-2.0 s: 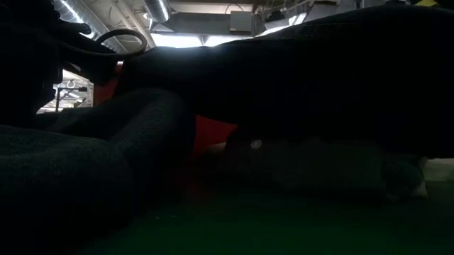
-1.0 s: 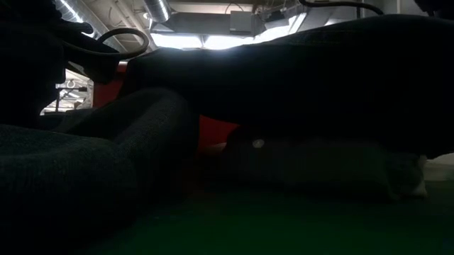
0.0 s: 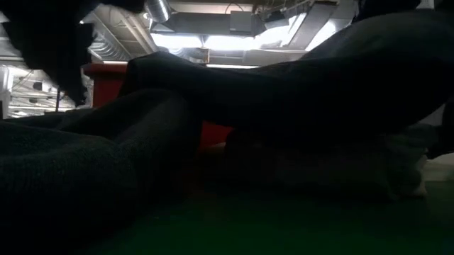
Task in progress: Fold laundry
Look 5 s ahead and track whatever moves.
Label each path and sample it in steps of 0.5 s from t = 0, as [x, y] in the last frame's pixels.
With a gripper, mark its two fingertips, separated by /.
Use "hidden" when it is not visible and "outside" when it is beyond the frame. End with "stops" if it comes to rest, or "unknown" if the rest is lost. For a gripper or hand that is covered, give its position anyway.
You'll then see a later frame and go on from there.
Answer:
dark blue jeans: [305, 86] [309, 82] [311, 78] [309, 72] [312, 81] [311, 75] [312, 80] [314, 86] [316, 96] [316, 101] [313, 108]
left gripper: [81, 106]/[34, 69] [161, 100]/[112, 80] [219, 98]/[172, 92] [188, 107]/[167, 106] [179, 109]/[169, 109] [177, 110]/[169, 110] [177, 110]/[169, 110] [177, 110]/[169, 110] [177, 110]/[169, 110] [177, 110]/[169, 110] [175, 114]/[167, 114]
right gripper: [379, 43]/[390, 43] outside outside outside outside outside outside outside outside [441, 71]/[451, 71] [431, 86]/[442, 86]

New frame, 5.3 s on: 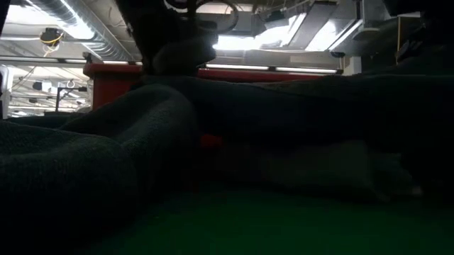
dark blue jeans: [312, 112] [333, 104] [337, 104] [337, 106] [337, 106] [337, 105] [337, 105] [337, 104] [339, 102] [338, 93] [337, 86]
green buttoned shirt: [319, 166] [319, 166] [319, 166] [319, 166] [319, 166] [319, 166] [319, 166] [320, 166] [323, 165] [327, 162] [328, 160]
grey-blue garment: [87, 167] [84, 167] [79, 168] [77, 169] [77, 169] [77, 169] [77, 169] [77, 169] [79, 168] stops
left gripper: [174, 117]/[165, 117] [164, 130]/[155, 130] [134, 144]/[126, 144] [119, 149]/[110, 149] [118, 149]/[109, 149] [118, 149]/[109, 149] [118, 149]/[109, 149] [122, 147]/[111, 147] [141, 137]/[122, 136] [169, 118]/[140, 109] [206, 86]/[160, 55]

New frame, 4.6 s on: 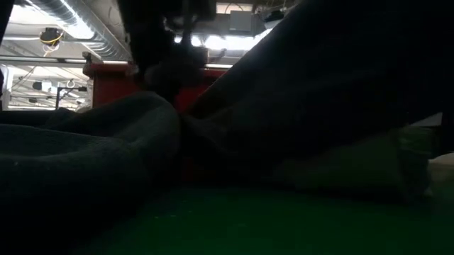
dark blue jeans: [337, 89] [337, 85] [339, 92] [337, 101] [334, 110] [333, 112] [333, 115] stops
left gripper: [177, 112]/[145, 99] [213, 79]/[163, 44] [255, 52]/[200, 38] [267, 72]/[216, 61] [278, 92]/[231, 84] [269, 104]/[244, 98] [257, 110]/[245, 107] [250, 117]/[240, 116] [249, 118]/[239, 117] [248, 119]/[239, 117] [253, 116]/[244, 114]

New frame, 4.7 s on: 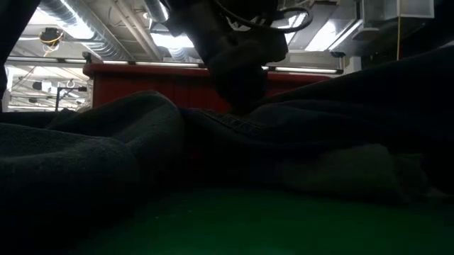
dark blue jeans: [333, 117] [334, 116] [334, 114] [332, 110] [323, 101] [326, 102] [335, 103] [346, 98] [353, 88] [358, 89] [360, 91]
green buttoned shirt: [328, 170] [329, 170] [331, 170] [331, 167] [326, 159] [326, 160] [327, 160] [327, 161] [331, 160] stops
left gripper: [248, 119]/[239, 118] [256, 114]/[247, 112] [265, 109]/[255, 105] [268, 106]/[258, 102] [260, 110]/[247, 107] [273, 88]/[245, 80] [288, 72]/[247, 57] [282, 113]/[250, 98] [291, 114]/[256, 98] [318, 33]/[252, 35] [305, 1]/[251, 17]

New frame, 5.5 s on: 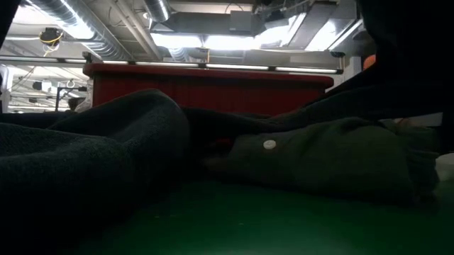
dark blue jeans: [360, 91] [360, 91] [360, 91] [360, 92] [360, 92] [359, 92] [359, 92] [359, 92] [327, 86] [294, 79] [284, 91]
left gripper: outside outside outside outside outside outside outside outside outside [169, 32]/[160, 30] [157, 68]/[146, 67]
right gripper: outside outside outside outside outside outside outside outside outside [266, 27]/[275, 28] [270, 37]/[278, 45]

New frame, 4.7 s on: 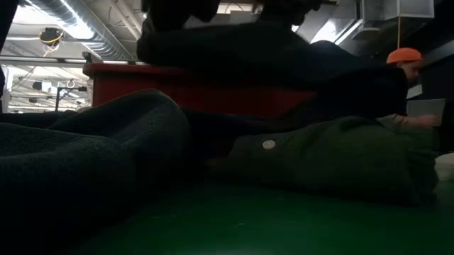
dark blue jeans: [291, 84] [279, 96] [267, 109] [266, 110] [264, 110] [263, 111] [265, 111] [271, 109] [279, 108] [283, 107] [286, 108]
green buttoned shirt: [333, 159] [332, 159] [331, 159] [331, 159] [331, 160] [332, 161] [334, 161] [346, 161] [365, 160] [373, 160] [375, 161]
left gripper: [160, 50]/[150, 48] [154, 80]/[144, 79] [148, 111]/[137, 110] [144, 110]/[128, 104] [150, 87]/[121, 69] [170, 71]/[129, 41] [186, 91]/[149, 64] [179, 105]/[156, 94] [164, 113]/[151, 110] [162, 111]/[150, 109] [172, 101]/[152, 95]
right gripper: [264, 41]/[273, 43] [275, 34]/[282, 47] [286, 27]/[290, 51] [293, 37]/[308, 65] [294, 55]/[325, 79] [297, 77]/[343, 98] [308, 82]/[357, 108] [336, 95]/[374, 113] [373, 112]/[392, 115] [382, 105]/[397, 109] [349, 79]/[395, 101]

